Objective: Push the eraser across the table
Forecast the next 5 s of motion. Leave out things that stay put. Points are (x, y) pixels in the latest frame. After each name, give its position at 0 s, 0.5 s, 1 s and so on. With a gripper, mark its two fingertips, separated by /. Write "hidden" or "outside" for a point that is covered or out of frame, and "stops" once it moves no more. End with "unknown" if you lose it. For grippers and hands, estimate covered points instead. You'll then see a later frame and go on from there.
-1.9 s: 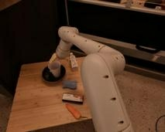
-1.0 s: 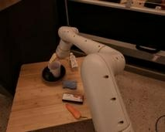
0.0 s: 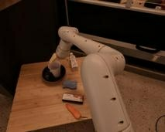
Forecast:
robot's right gripper: (50, 64)/(66, 64) (52, 63)/(67, 63) (62, 70)/(78, 70) (66, 87)/(80, 87) (76, 96)/(79, 97) (84, 97)/(85, 97) (81, 97)/(82, 97) (81, 97)/(82, 97) (86, 97)/(87, 97) (84, 95)/(85, 95) (87, 96)/(87, 97)

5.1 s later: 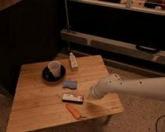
black and white whiteboard eraser: (73, 98) (73, 98) (73, 98) (73, 98) (73, 98) (73, 98) (70, 98) (67, 97) stops
robot's right gripper: (87, 97)/(88, 97) (87, 97)/(88, 97) (84, 96)/(85, 96) (83, 96)/(84, 97) (83, 97)/(84, 98) (82, 97)/(83, 98) (80, 96)/(81, 96) (73, 92)/(74, 92) (70, 91)/(71, 91) (74, 92)/(75, 92) (81, 93)/(82, 93)

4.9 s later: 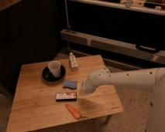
black and white whiteboard eraser: (66, 97) (66, 97) (66, 97) (66, 97) (65, 97) (60, 98) (56, 98) (53, 99) (51, 99) (43, 102) (36, 105)
robot's right gripper: (80, 93)/(81, 93) (81, 94)/(82, 94) (79, 93)/(80, 93) (76, 92)/(77, 93) (74, 92)/(75, 93) (68, 92)/(69, 92) (65, 92)/(66, 92) (62, 92)/(63, 92) (60, 93)/(61, 93) (52, 94)/(53, 94) (45, 97)/(46, 97)

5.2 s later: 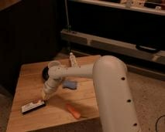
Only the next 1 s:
black and white whiteboard eraser: (34, 107) (30, 109) (28, 110)
robot's right gripper: (43, 98)/(44, 98) (40, 100)/(41, 100) (37, 101)/(38, 101)

